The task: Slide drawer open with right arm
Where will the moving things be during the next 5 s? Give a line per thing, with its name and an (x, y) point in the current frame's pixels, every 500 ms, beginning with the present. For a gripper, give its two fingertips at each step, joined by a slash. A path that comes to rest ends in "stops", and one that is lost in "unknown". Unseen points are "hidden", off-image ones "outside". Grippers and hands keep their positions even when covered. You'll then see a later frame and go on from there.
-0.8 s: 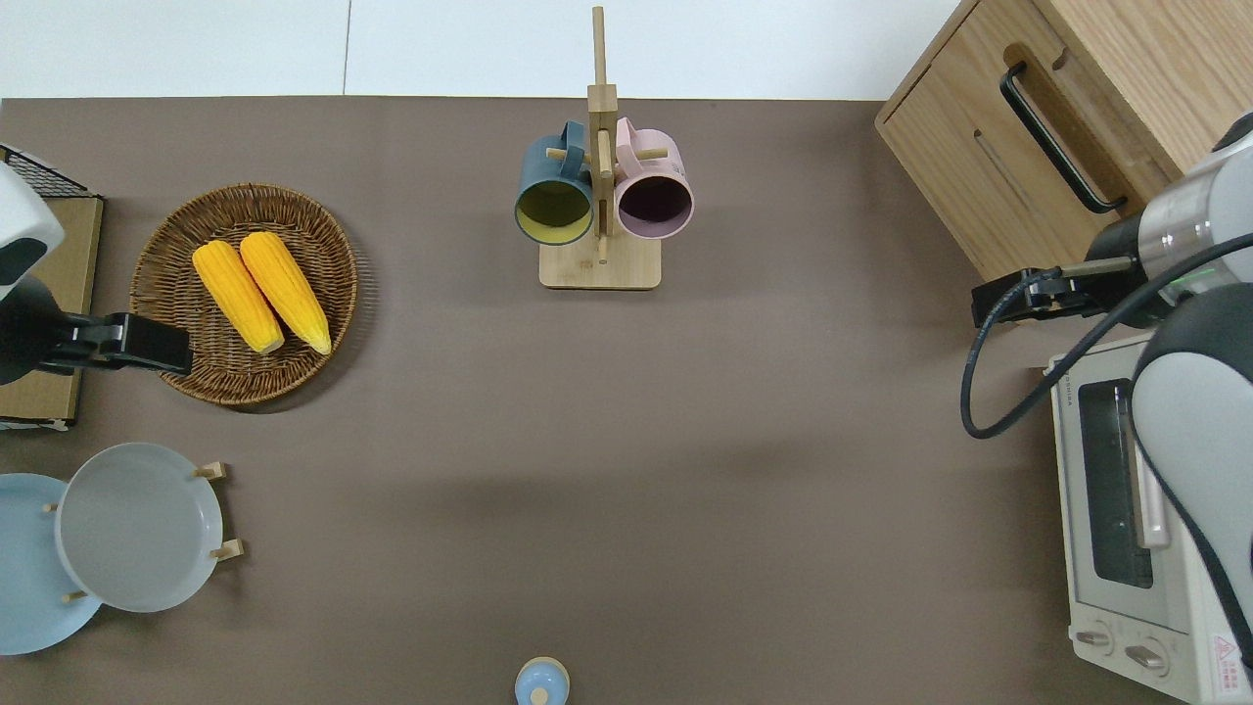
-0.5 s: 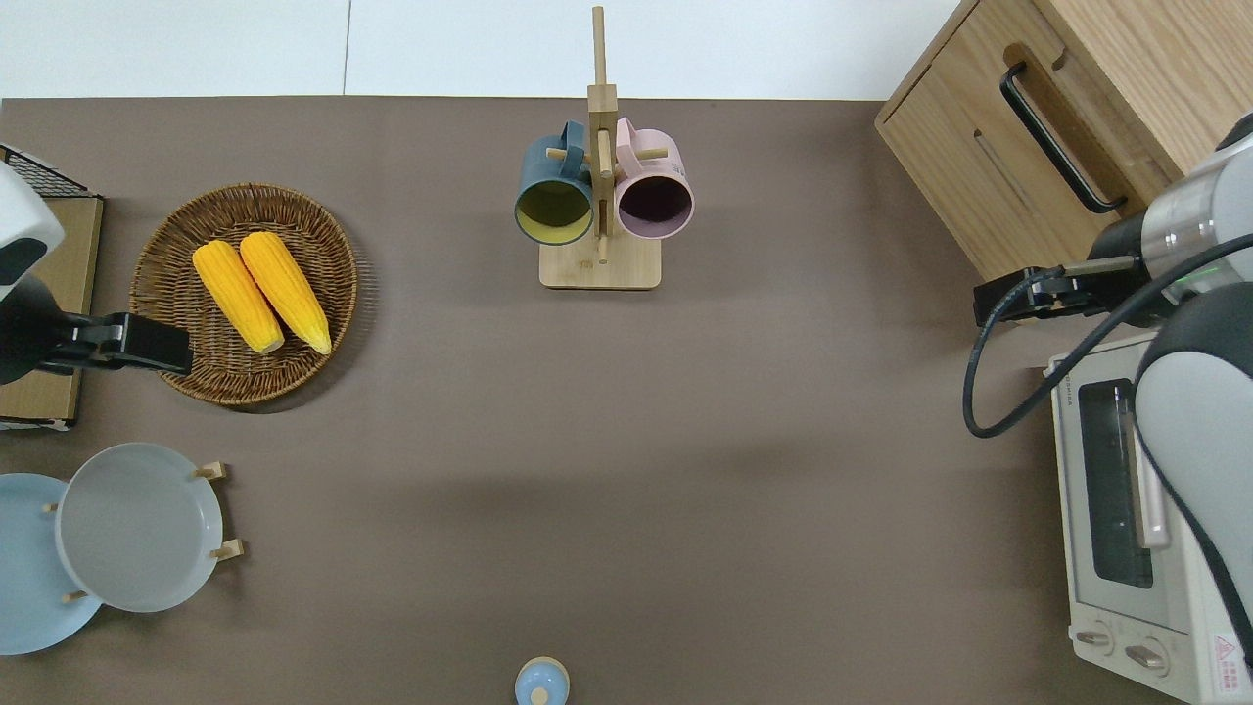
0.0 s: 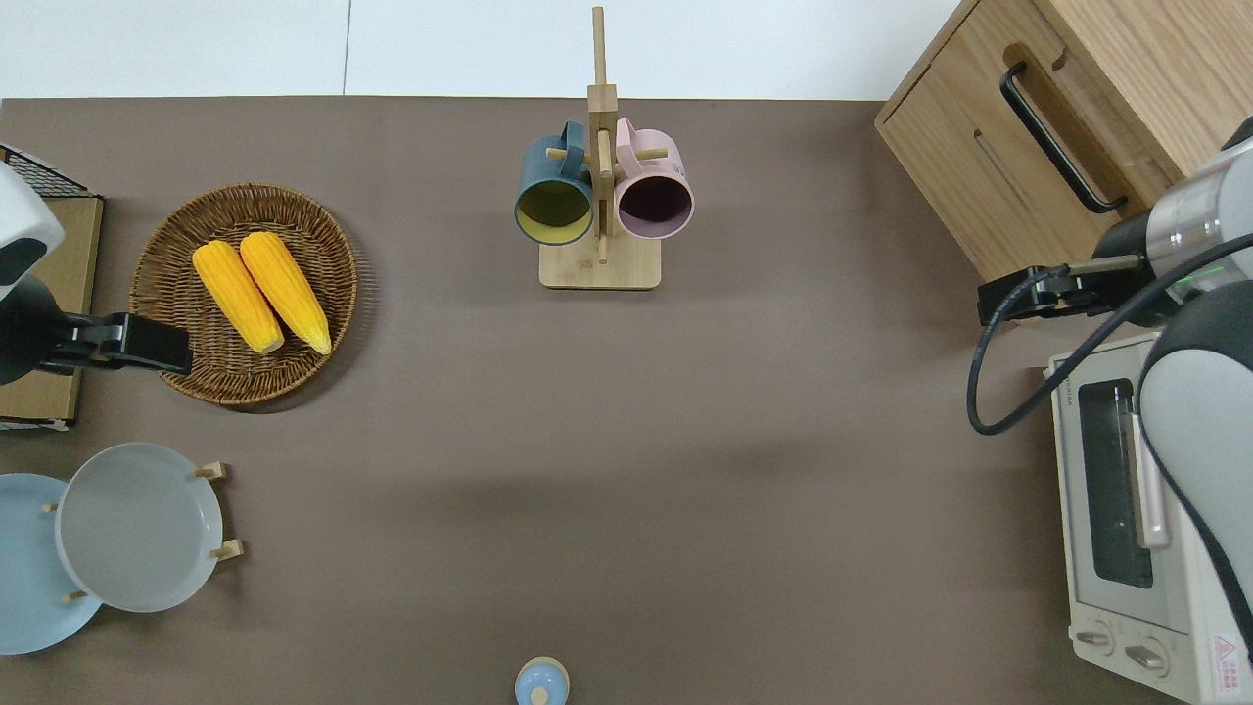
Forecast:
wooden drawer with black handle: (1155, 102) (1155, 102) (1155, 102) (1155, 102) (1155, 102) (1155, 102) (1155, 102) (1149, 105) (1119, 122) (1078, 144) (1002, 185)
robot's right gripper: (1092, 306)/(993, 314) (1136, 295)/(1030, 304) (1190, 239)/(1066, 268) (1145, 139)/(1031, 193) (1060, 119)/(987, 164) (1096, 105)/(1033, 151) (1099, 107)/(1056, 141) (1079, 123)/(1068, 132) (1064, 130)/(1053, 139) (983, 177)/(974, 185) (893, 228)/(886, 235)

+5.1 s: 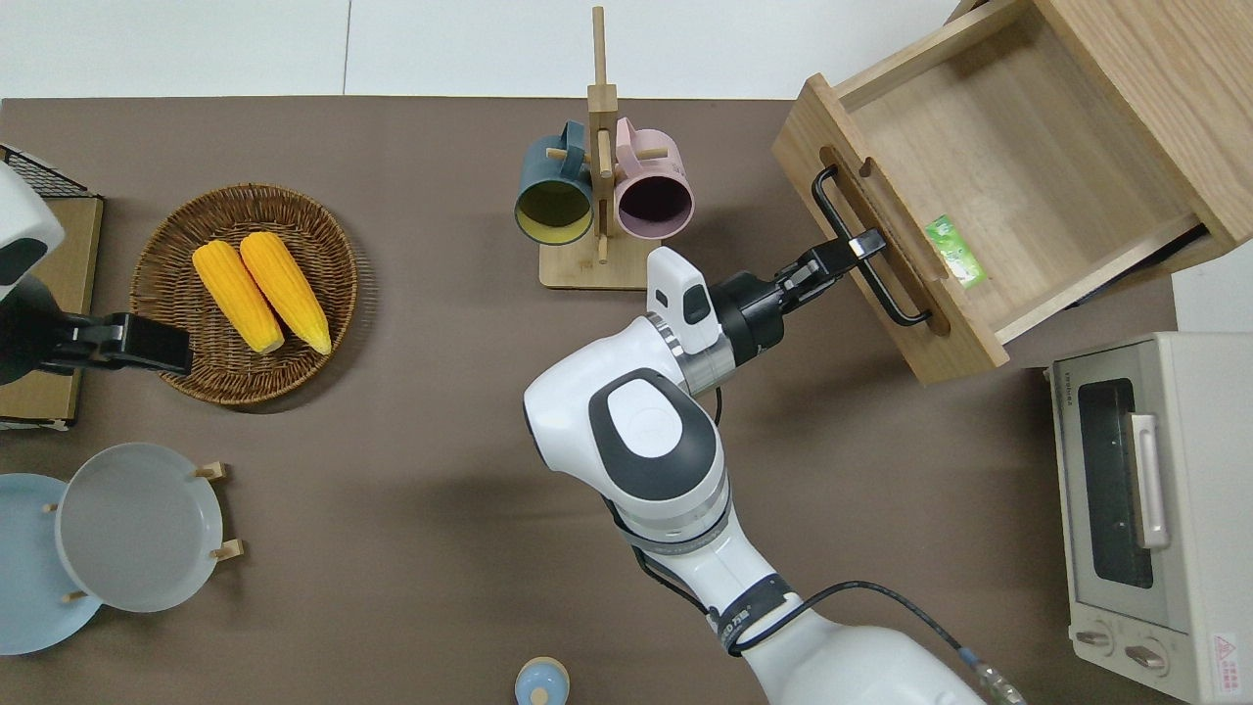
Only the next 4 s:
wooden drawer with black handle: (993, 190) (974, 201) stops
robot's right gripper: (884, 234)/(877, 240) (860, 247)/(853, 254) (862, 243)/(849, 255) (862, 237)/(827, 268) (846, 259)/(802, 289) (815, 304)/(748, 330) (870, 343)/(770, 360) (1006, 342)/(882, 349) (1131, 308)/(1018, 311)

